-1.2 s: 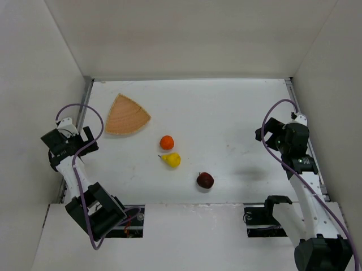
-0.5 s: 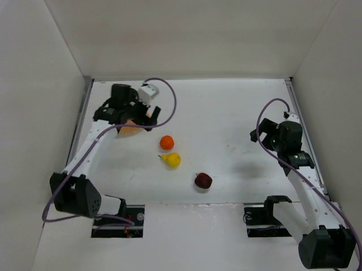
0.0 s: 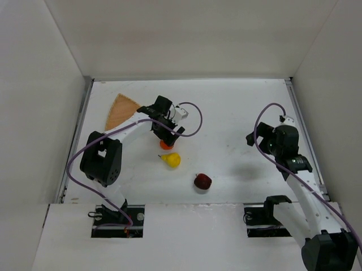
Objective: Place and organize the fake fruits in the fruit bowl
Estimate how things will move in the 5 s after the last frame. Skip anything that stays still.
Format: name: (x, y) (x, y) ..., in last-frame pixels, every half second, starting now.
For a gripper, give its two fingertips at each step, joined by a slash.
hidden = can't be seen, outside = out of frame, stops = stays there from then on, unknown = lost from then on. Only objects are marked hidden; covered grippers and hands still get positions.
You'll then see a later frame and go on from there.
orange fruit: (166, 143) (155, 127) (134, 115) (125, 119) hidden (127, 117) stops
yellow pear: (171, 160) (171, 160) (171, 160) (171, 160) (171, 160) hidden (160, 145) (145, 132) (129, 118) (121, 109) (123, 109)
dark red apple: (203, 181) (204, 181) (204, 181) (204, 181) (204, 181) (204, 181) (204, 181) (204, 181) (204, 181) (200, 176) (188, 164)
robot's left gripper: (162, 133)/(173, 145) (164, 135)/(171, 140) (123, 100)/(133, 103) (116, 101)/(134, 107) (167, 146)/(165, 167) (177, 156)/(172, 170) (161, 120)/(164, 131) (118, 93)/(128, 98) (112, 94)/(124, 99) (103, 91)/(121, 96) (60, 90)/(84, 88)
robot's right gripper: (247, 136)/(264, 143) (247, 136)/(264, 143) (232, 140)/(248, 146) (221, 143)/(238, 145) (220, 145)/(236, 146) (221, 147)/(238, 148) (210, 152)/(227, 151) (196, 169)/(213, 165) (197, 178)/(215, 174) (197, 183)/(214, 179) (182, 165)/(195, 162)

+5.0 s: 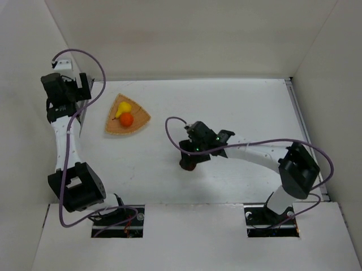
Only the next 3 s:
dark red apple: (188, 163) (165, 140) (149, 124) (137, 112) (139, 116) stops
robot's left gripper: (60, 90)/(84, 88) (64, 119)/(85, 112) (65, 120)/(85, 112) (60, 123)/(80, 115) (56, 127)/(77, 119) (69, 129)/(90, 124) (71, 130)/(92, 125)
robot's right gripper: (182, 165)/(194, 162) (133, 113)/(143, 113) (131, 112)/(143, 116) (138, 105)/(150, 109) (220, 102)/(232, 108) (253, 121)/(273, 126) (254, 124)/(273, 129)

